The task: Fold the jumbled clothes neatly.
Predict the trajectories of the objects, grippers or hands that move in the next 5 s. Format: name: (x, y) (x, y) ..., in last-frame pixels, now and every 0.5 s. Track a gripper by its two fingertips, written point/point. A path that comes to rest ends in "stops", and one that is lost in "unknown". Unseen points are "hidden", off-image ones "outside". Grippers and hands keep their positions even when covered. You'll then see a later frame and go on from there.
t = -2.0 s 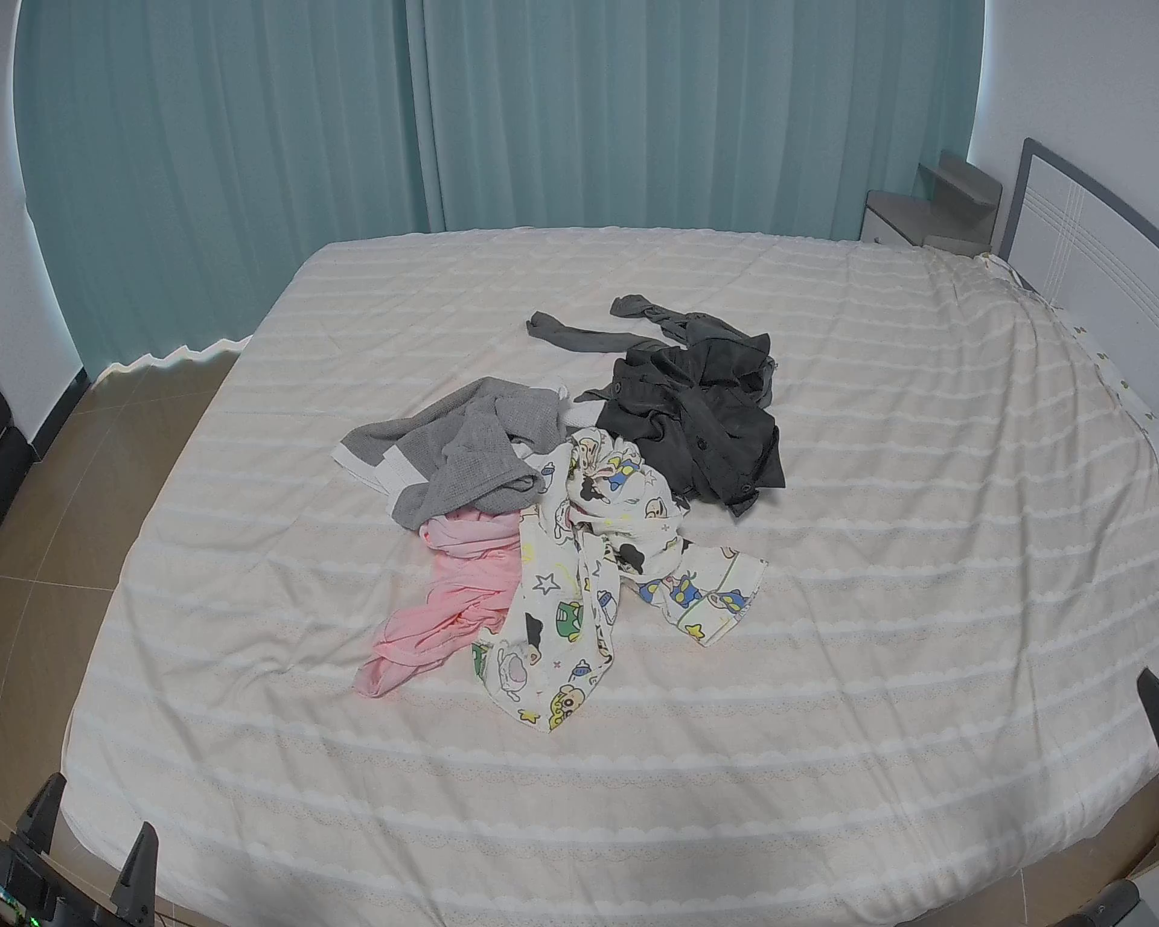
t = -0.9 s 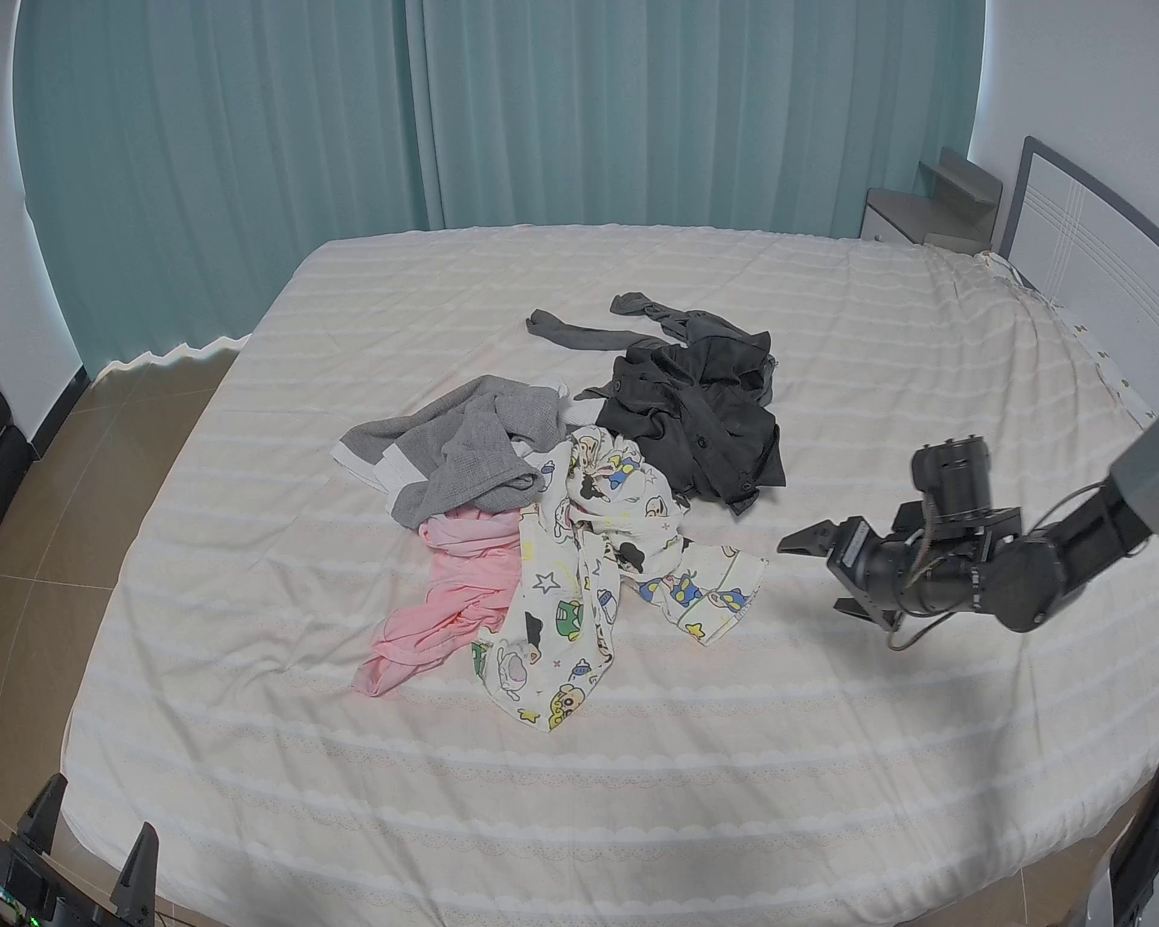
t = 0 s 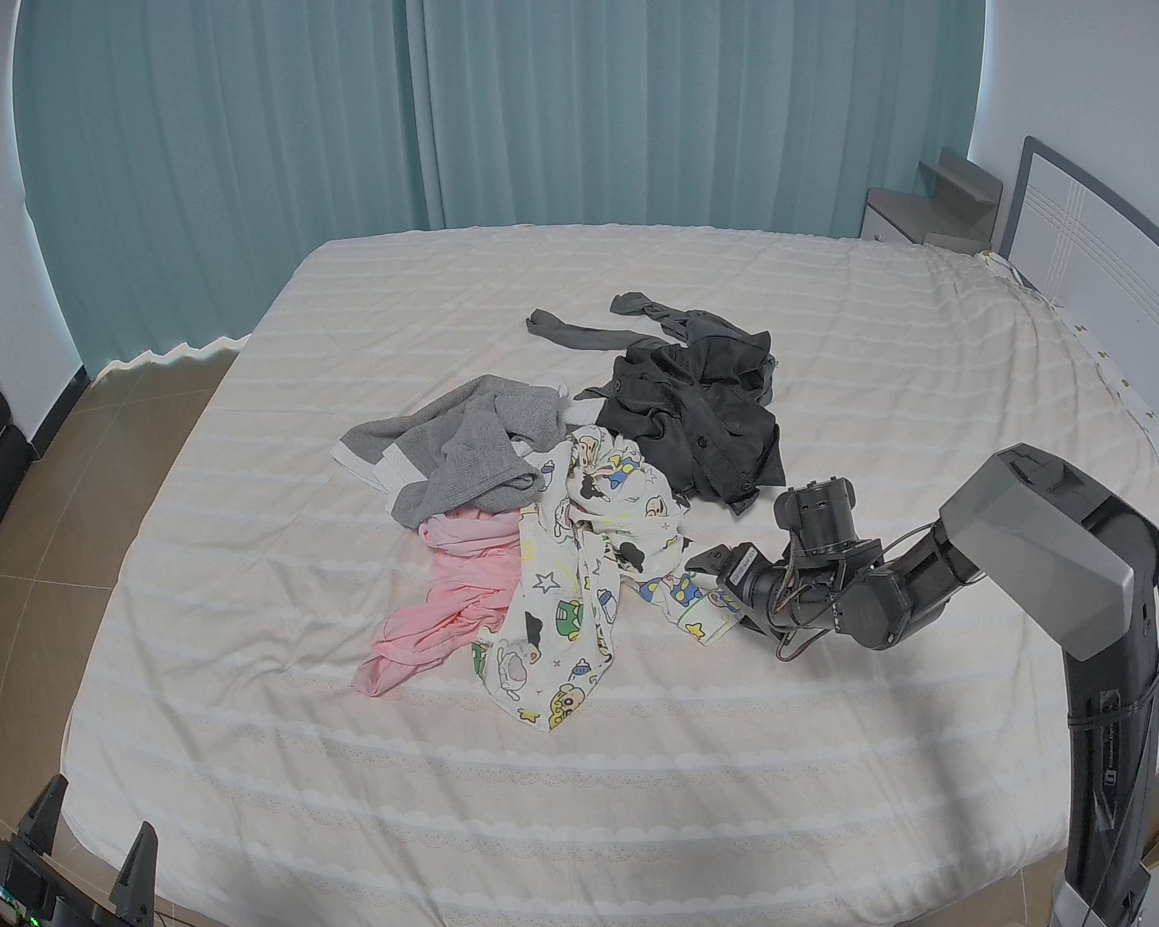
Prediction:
white cartoon-print pajama shirt: (594, 567) (594, 567) (590, 569) (599, 569) (645, 583) (685, 603) (761, 550) (715, 514) (670, 478) (642, 454) (645, 450)
robot's left gripper: (62, 784)/(144, 830) (62, 784)/(144, 830) (63, 784)/(144, 830) (62, 784)/(144, 830) (60, 781)/(146, 832) outside/(53, 767) (178, 688)/(255, 791) (385, 743)/(460, 829) (443, 733)/(528, 803) (462, 685)/(554, 737) (500, 649)/(593, 687)
robot's right gripper: (688, 559)/(740, 611) (676, 551)/(719, 594) (699, 589)/(702, 591) (741, 590)/(744, 592) (825, 573)/(828, 576) (885, 510)/(887, 512) (871, 261)/(873, 266) (697, 95)/(701, 103) (632, 78)/(636, 85) (626, 59)/(631, 67) (632, 42)/(636, 50)

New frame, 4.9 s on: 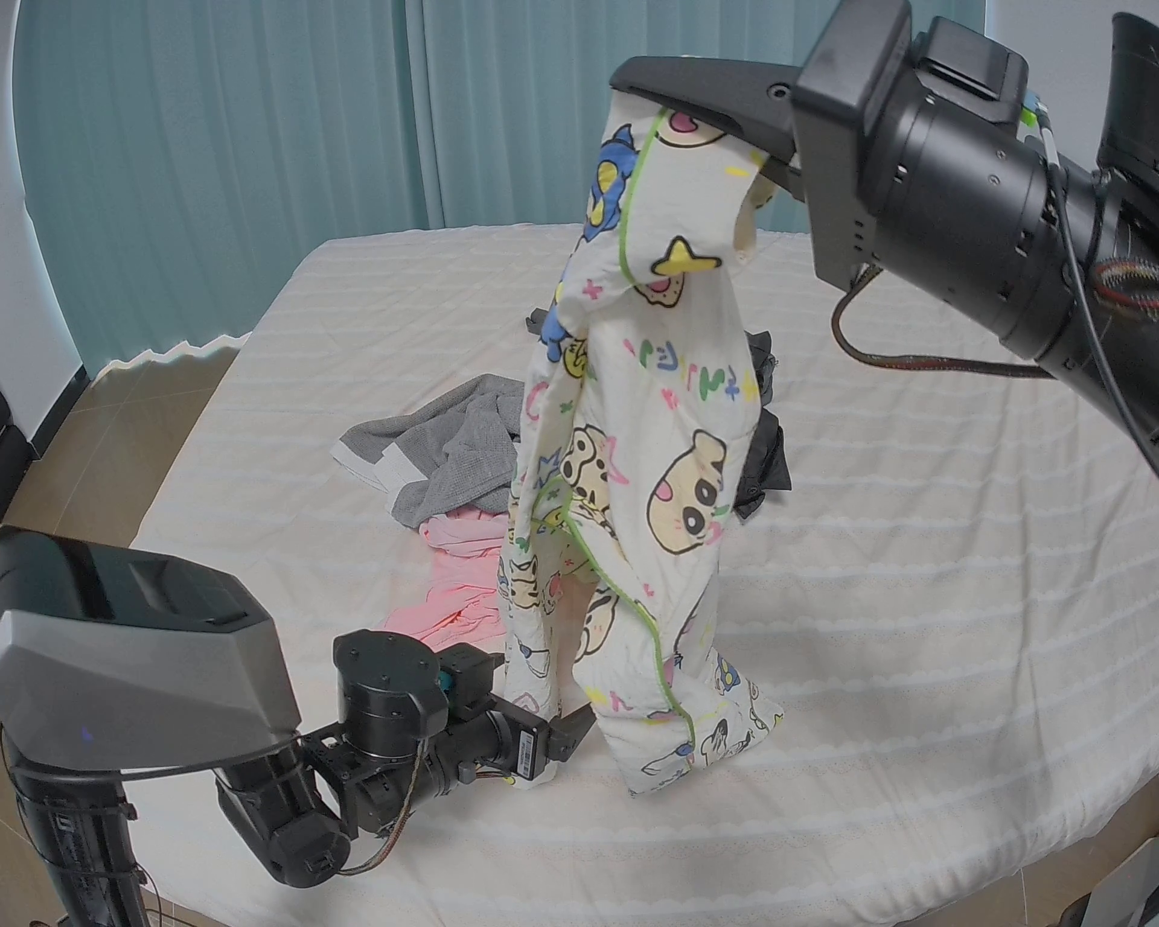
white cartoon-print pajama shirt: (641, 449) (661, 453) (732, 520) (768, 538) (628, 442) (627, 473) (625, 483) (625, 477) stops
robot's left gripper: (498, 656)/(591, 697) (540, 674)/(547, 677) (485, 633)/(490, 634) (348, 450)/(353, 450) (180, 223)/(185, 221) (166, 280)/(170, 278) stops
robot's right gripper: (629, 45)/(633, 53) (681, 61)/(684, 69) (835, 205)/(837, 210) (1022, 211)/(1022, 217) (1087, 132)/(1087, 137) (1086, 188)/(1085, 192) (1087, 186)/(1087, 190) (1088, 185)/(1087, 189) (1093, 174)/(1093, 178) stops

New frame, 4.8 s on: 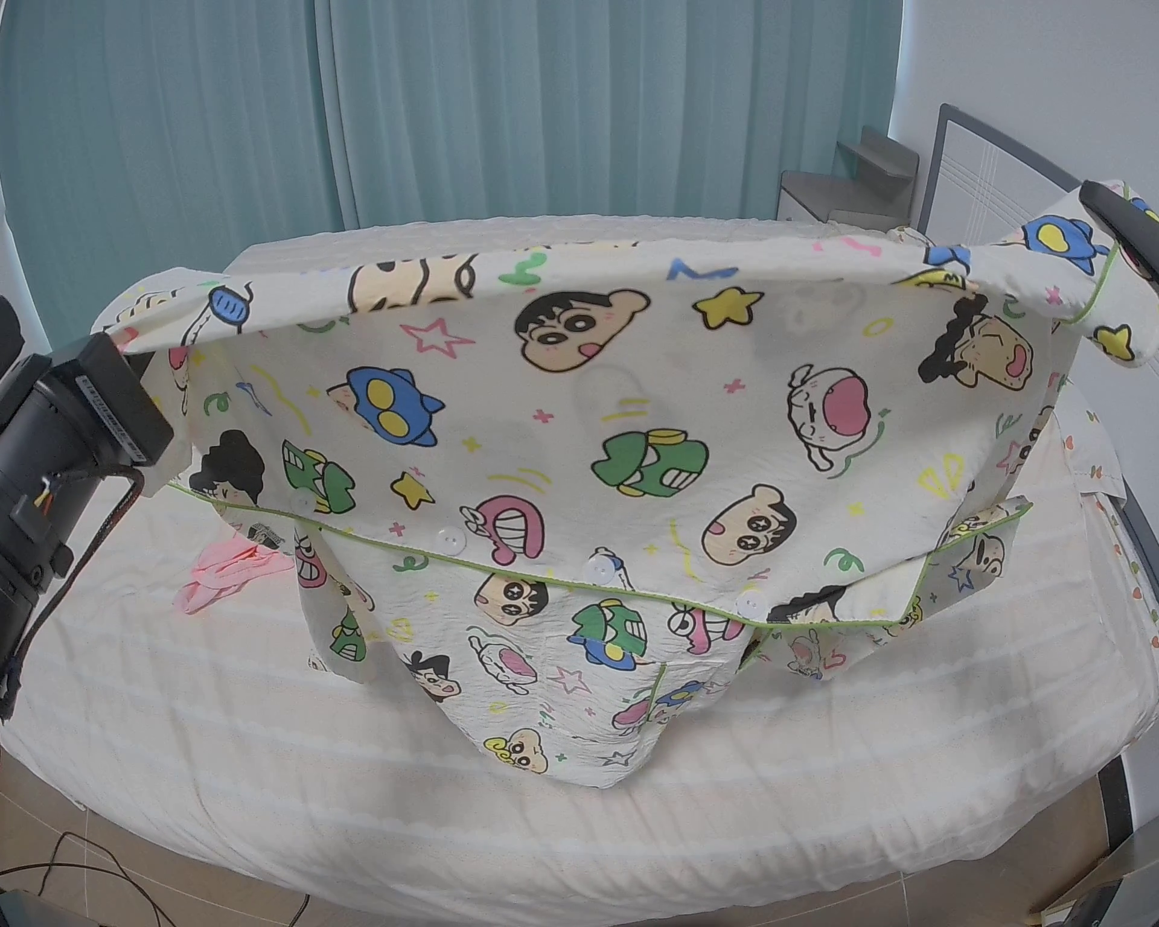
white cartoon-print pajama shirt: (621, 473) (625, 464) (628, 456) (643, 457) (669, 504) (677, 584) (677, 614) (675, 619) (666, 665) (656, 703) (648, 712)
robot's left gripper: (159, 280)/(163, 278) (158, 282)/(162, 280) (165, 303)/(169, 302) (152, 307)/(157, 305) (148, 342)/(153, 340) (228, 503)/(233, 503) (302, 509)/(307, 509) (366, 490)/(371, 490) (435, 504)/(440, 505) (464, 520)/(468, 520) (469, 519)/(473, 519)
robot's right gripper: (1093, 174)/(1092, 178) (1094, 175)/(1094, 179) (1097, 173)/(1097, 178) (1126, 159)/(1125, 163) (1158, 159)/(1157, 163) (1084, 262)/(1085, 264) (1034, 302)/(1036, 304) (981, 308)/(984, 310) (922, 383)/(926, 384) (881, 441)/(884, 443) (846, 477)/(849, 479)

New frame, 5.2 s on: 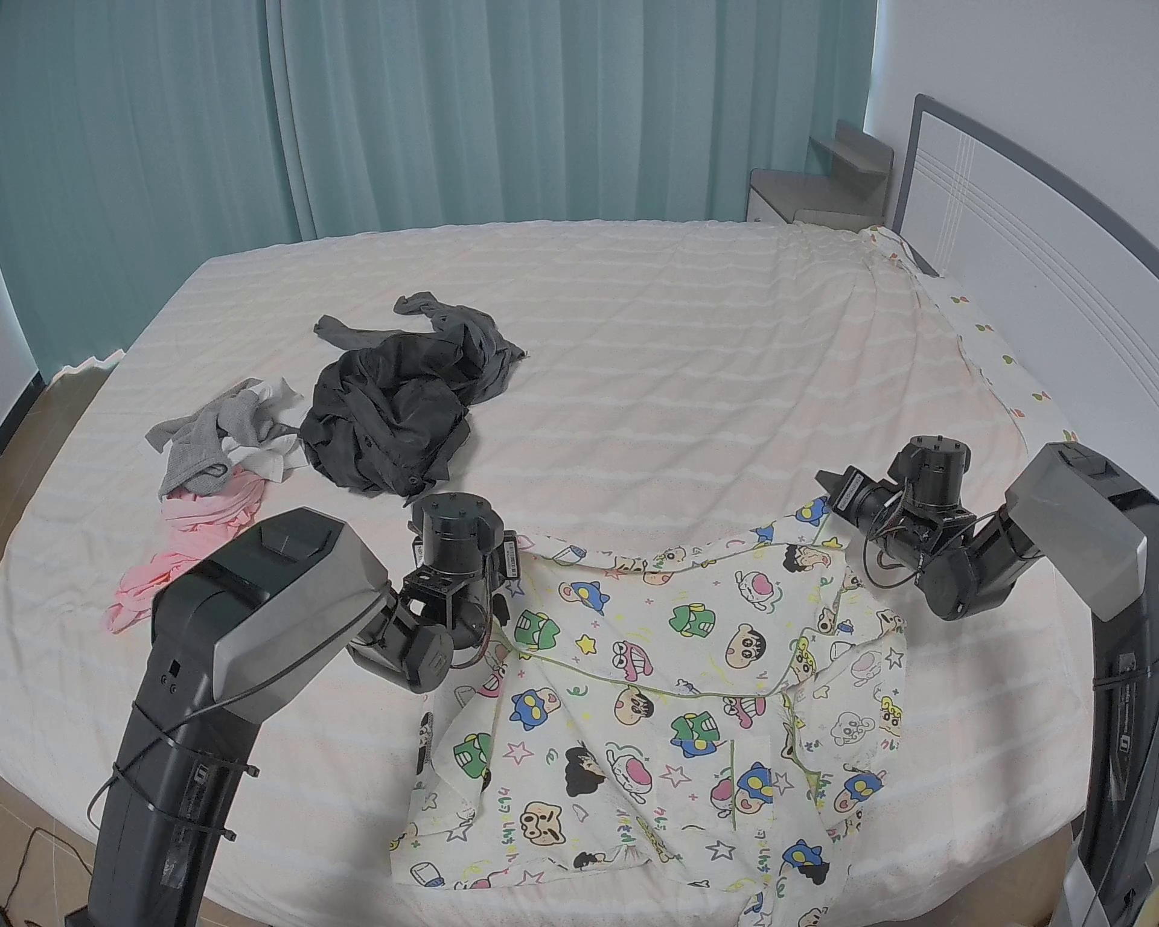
white cartoon-print pajama shirt: (648, 713) (646, 703) (644, 697) (643, 695) stops
robot's left gripper: (456, 521)/(481, 519) (398, 497)/(474, 483) (331, 473)/(403, 453) (307, 499)/(379, 478) (304, 601)/(375, 561) (299, 624)/(361, 563) (295, 620)/(355, 558) (296, 621)/(356, 559) (297, 622)/(357, 561) (296, 622)/(357, 561) (303, 629)/(366, 571)
robot's right gripper: (819, 468)/(845, 487) (805, 428)/(832, 487) (832, 357)/(840, 433) (833, 350)/(847, 426) (789, 444)/(816, 517) (746, 482)/(782, 547) (744, 439)/(776, 502) (749, 410)/(778, 473) (739, 437)/(790, 486) (736, 435)/(788, 483) (870, 567)/(919, 596)

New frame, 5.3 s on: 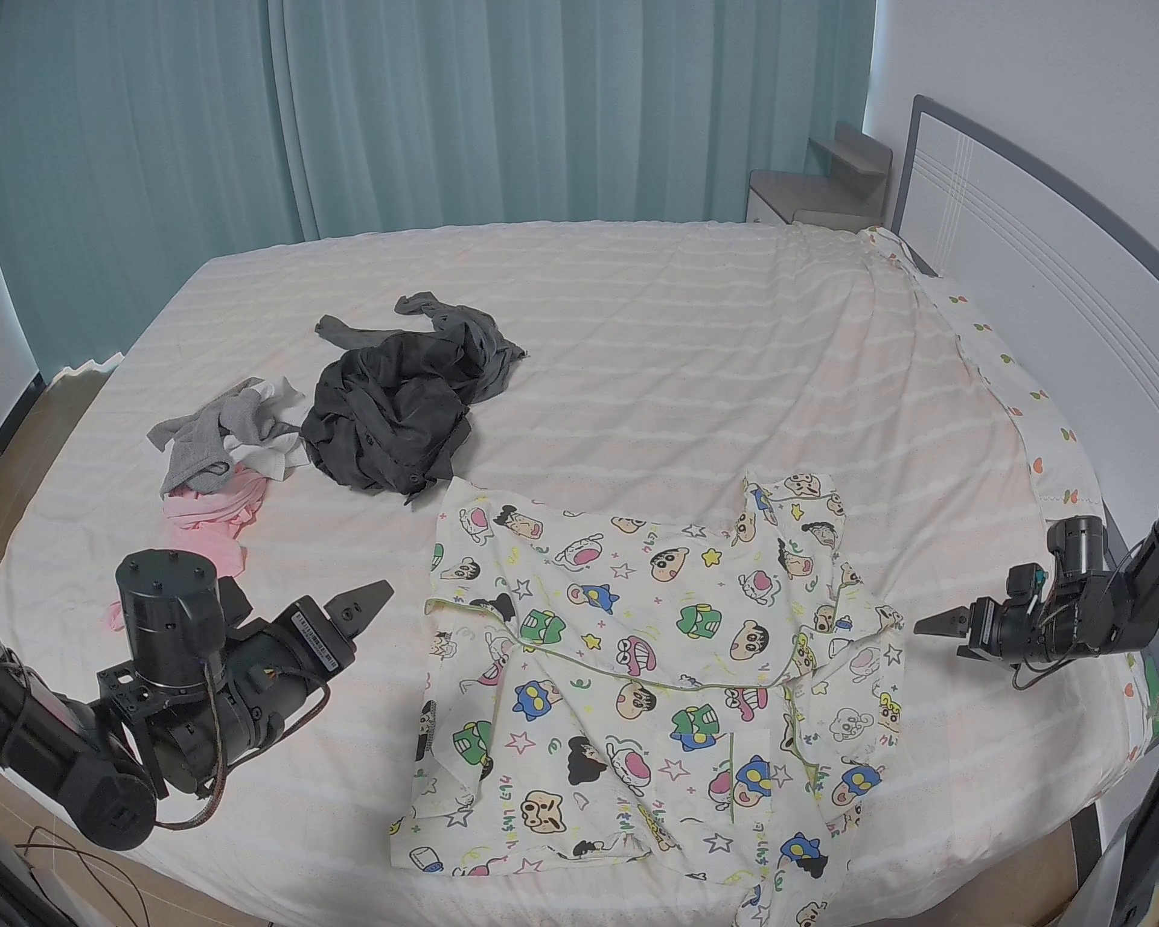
white cartoon-print pajama shirt: (645, 686) (645, 686) (645, 686) (645, 686) (645, 686) (651, 685) (661, 683) (672, 677) (682, 670) stops
robot's left gripper: (314, 642)/(380, 587) (316, 646)/(382, 592) (317, 648)/(383, 594) (318, 649)/(385, 595) (319, 650)/(385, 597) (319, 651)/(386, 597) (319, 651)/(386, 598) (319, 651)/(385, 598) (319, 651)/(386, 598) (338, 663)/(407, 612) (423, 750)/(498, 702)
robot's right gripper: (915, 622)/(958, 643) (893, 657)/(933, 670) (865, 665)/(908, 676) (858, 672)/(900, 683) (853, 678)/(879, 683) (895, 673)/(897, 674) (936, 645)/(939, 646) (955, 625)/(957, 626) (969, 610)/(972, 611) (964, 609)/(982, 616) (965, 577)/(1000, 622)

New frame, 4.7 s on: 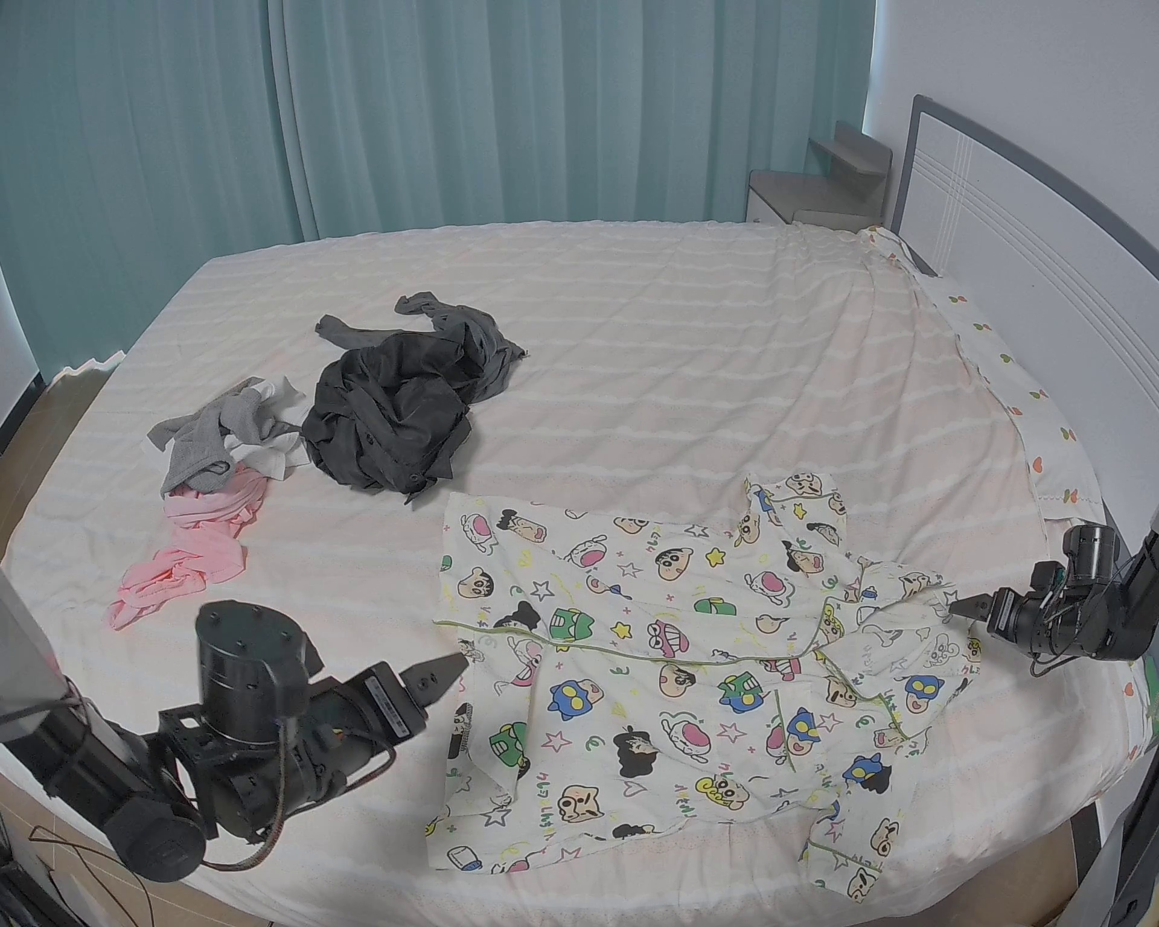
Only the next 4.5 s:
white cartoon-print pajama shirt: (685, 668) (685, 668) (685, 668) (684, 668) (683, 668) (682, 668) (680, 668) (679, 668) (679, 663) (677, 623)
robot's left gripper: (379, 701)/(454, 656) (442, 779)/(513, 725) (465, 780)/(532, 723) (486, 765)/(550, 707) (486, 733)/(489, 730) (452, 672)/(456, 670) (420, 665)/(424, 663) (388, 676)/(444, 648) (351, 684)/(418, 633) (349, 690)/(408, 631)
robot's right gripper: (952, 601)/(994, 625) (977, 543)/(1003, 599) (988, 527)/(998, 589) (981, 550)/(988, 615) (981, 552)/(988, 616) (982, 552)/(988, 616) (983, 550)/(989, 615) (981, 553)/(987, 618) (956, 604)/(976, 651) (916, 696)/(953, 726)

